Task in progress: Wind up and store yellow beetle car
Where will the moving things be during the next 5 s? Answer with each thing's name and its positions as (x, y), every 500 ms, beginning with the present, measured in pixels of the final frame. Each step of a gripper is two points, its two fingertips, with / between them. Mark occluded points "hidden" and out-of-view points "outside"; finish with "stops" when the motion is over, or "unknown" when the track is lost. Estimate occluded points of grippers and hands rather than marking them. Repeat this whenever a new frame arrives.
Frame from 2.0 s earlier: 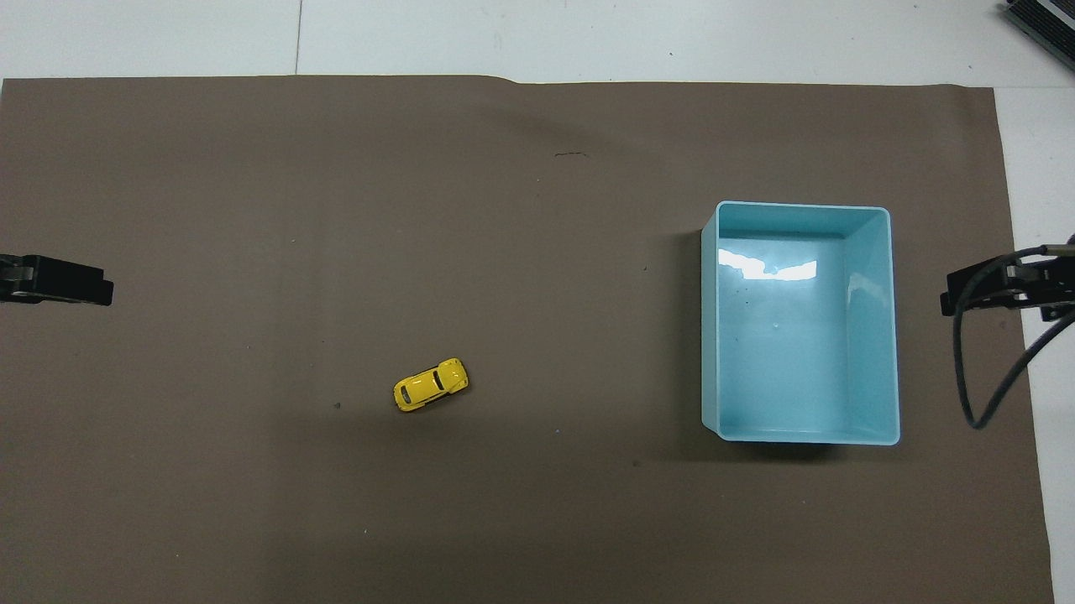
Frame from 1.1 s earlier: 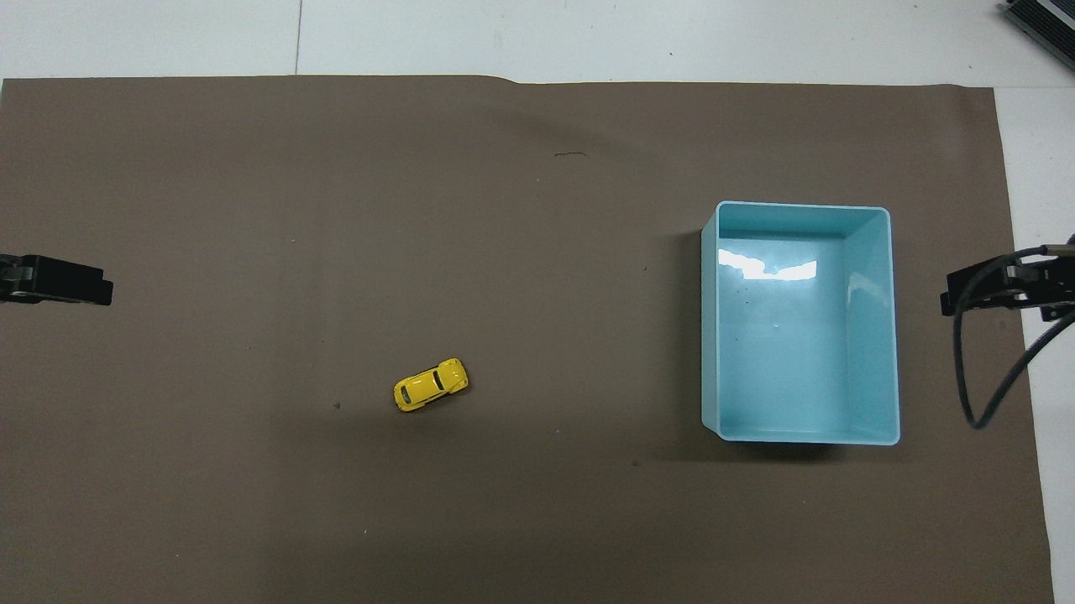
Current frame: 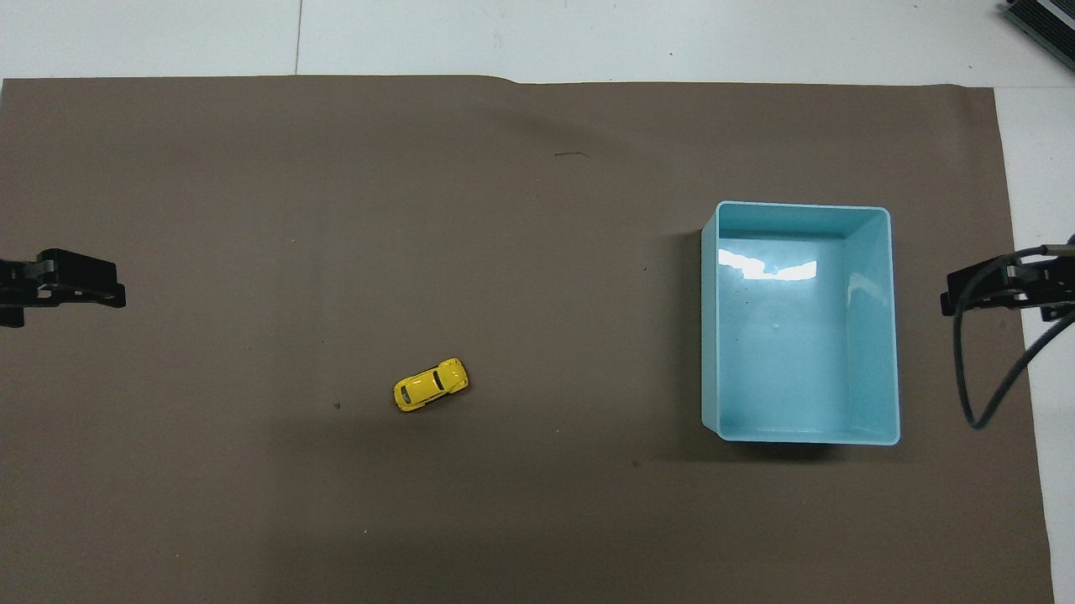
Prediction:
yellow beetle toy car: (432, 384) (432, 384) (432, 384) (432, 384) (432, 384) (432, 384) (432, 384) (432, 384) (432, 384) (432, 384) (410, 386)
robot's left gripper: (113, 296)/(18, 313) (115, 290)/(35, 346) (118, 278)/(69, 357) (182, 269)/(161, 350) (266, 284)/(268, 359) (361, 311)/(375, 374) (402, 335)/(426, 391) (413, 348)/(438, 401) (418, 355)/(442, 408) (426, 369)/(435, 396) (409, 371)/(418, 397)

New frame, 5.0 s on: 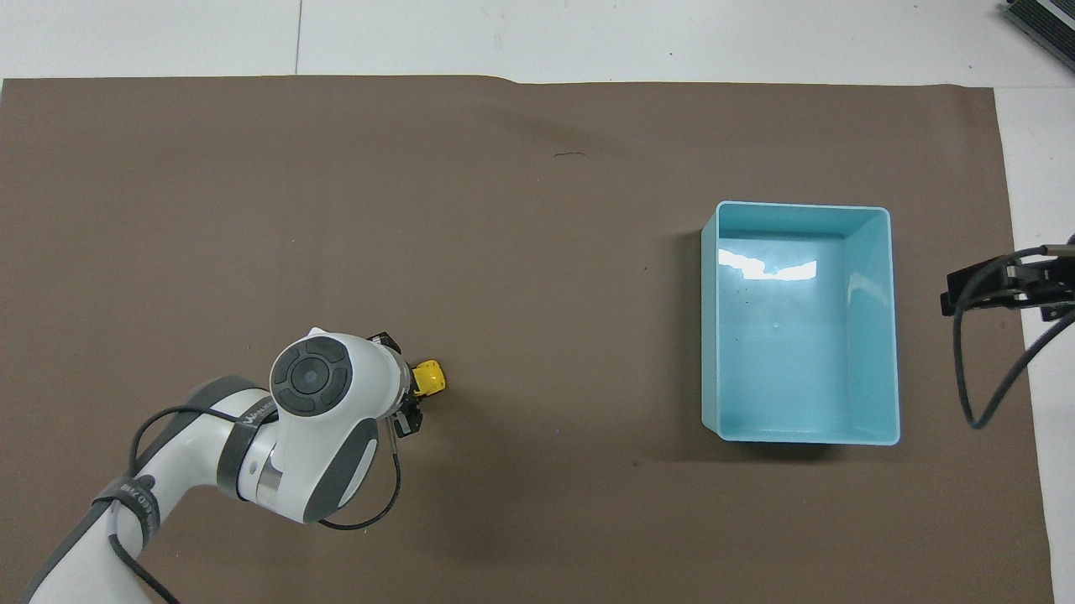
yellow beetle toy car: (408, 386) (372, 386) (345, 384) (334, 384) (377, 372) (524, 327) (641, 282) (658, 275) stops
robot's left gripper: (407, 372)/(416, 398) (367, 372)/(376, 398) (329, 373)/(337, 398) (318, 364)/(330, 399) (306, 341)/(322, 396) (306, 338)/(323, 393) (305, 328)/(322, 384) (290, 298)/(310, 355) (174, 234)/(209, 296) (123, 184)/(155, 260) (95, 144)/(90, 231)
robot's right gripper: (1042, 309)/(949, 304) (1042, 309)/(949, 304) (1042, 309)/(949, 304) (1042, 309)/(949, 304) (1042, 309)/(949, 304) (1042, 309)/(949, 304) (1042, 309)/(949, 304) (1034, 298)/(942, 294) (936, 278)/(854, 258) (869, 271)/(801, 225) (773, 274)/(724, 218)

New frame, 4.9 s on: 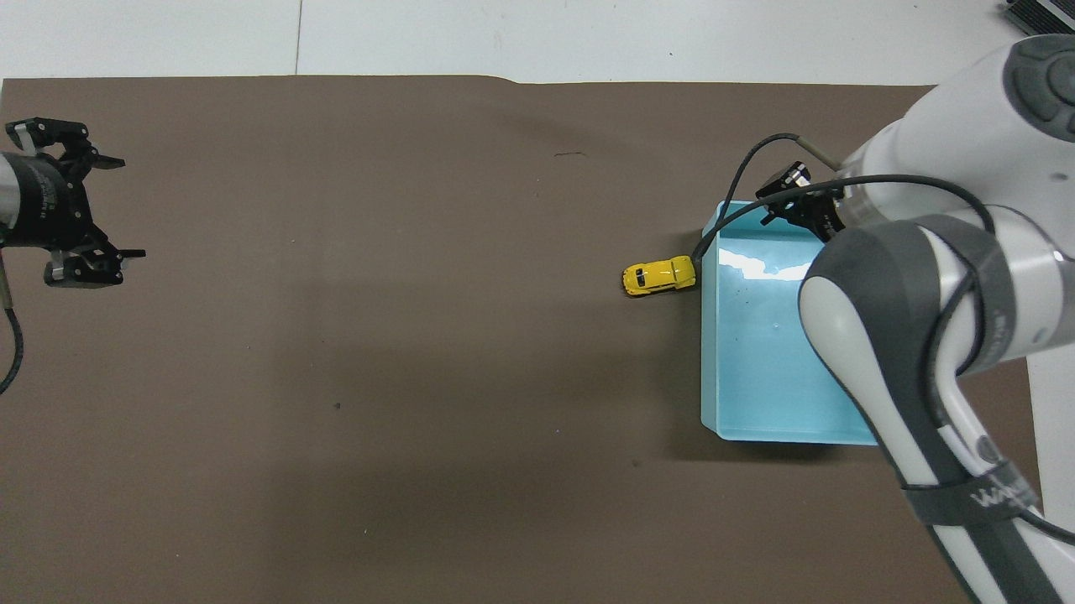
yellow beetle toy car: (658, 275) (658, 275) (658, 275) (658, 275) (644, 272) (635, 264) (694, 251) (735, 266) (746, 274) (820, 299) (823, 305)
robot's left gripper: (99, 152)/(107, 238) (107, 150)/(47, 209) (139, 228)/(53, 252) (131, 285)/(39, 290) (92, 291)/outside (98, 292)/outside (109, 294)/(13, 300) (102, 307)/(6, 307) (95, 309)/outside stops
robot's right gripper: (790, 273)/(737, 219) (714, 276)/(682, 217) (668, 282)/(652, 225) (661, 292)/(652, 247) (647, 287)/(640, 256) (645, 268)/(636, 235) (706, 252)/(687, 220) (747, 274)/(713, 251) (780, 282)/(740, 273) (834, 298)/(795, 294) (824, 308)/(788, 308)

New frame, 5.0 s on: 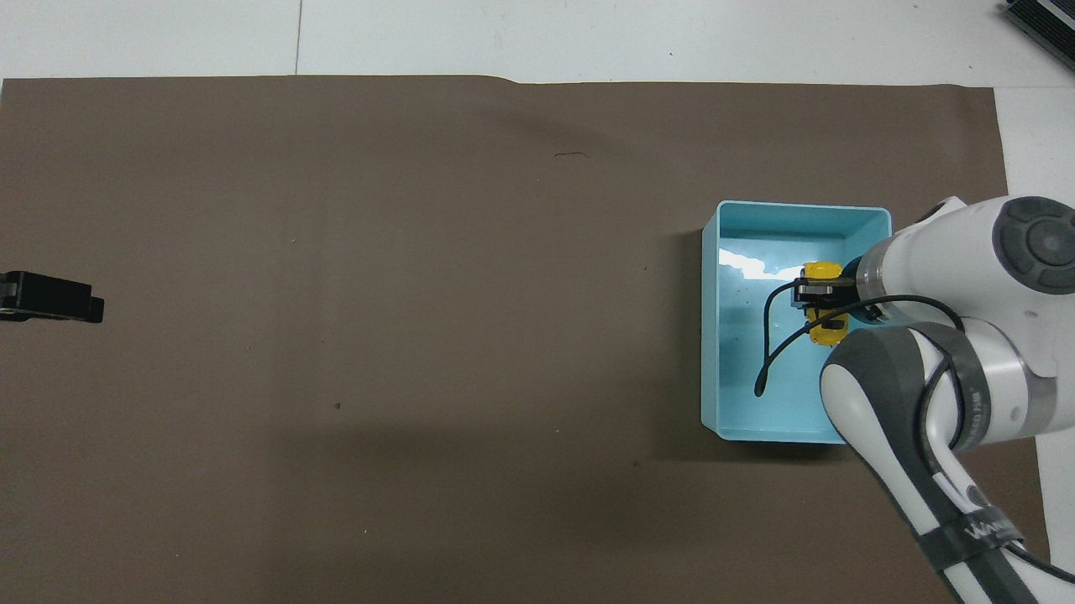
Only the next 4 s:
yellow beetle toy car: (825, 304) (797, 324) (781, 349) stops
robot's right gripper: (826, 307)/(790, 306) (804, 331)/(772, 331) (793, 345)/(758, 345) (821, 326)/(760, 326) (879, 290)/(809, 287) (948, 281)/(864, 276) (1018, 301)/(920, 294) stops

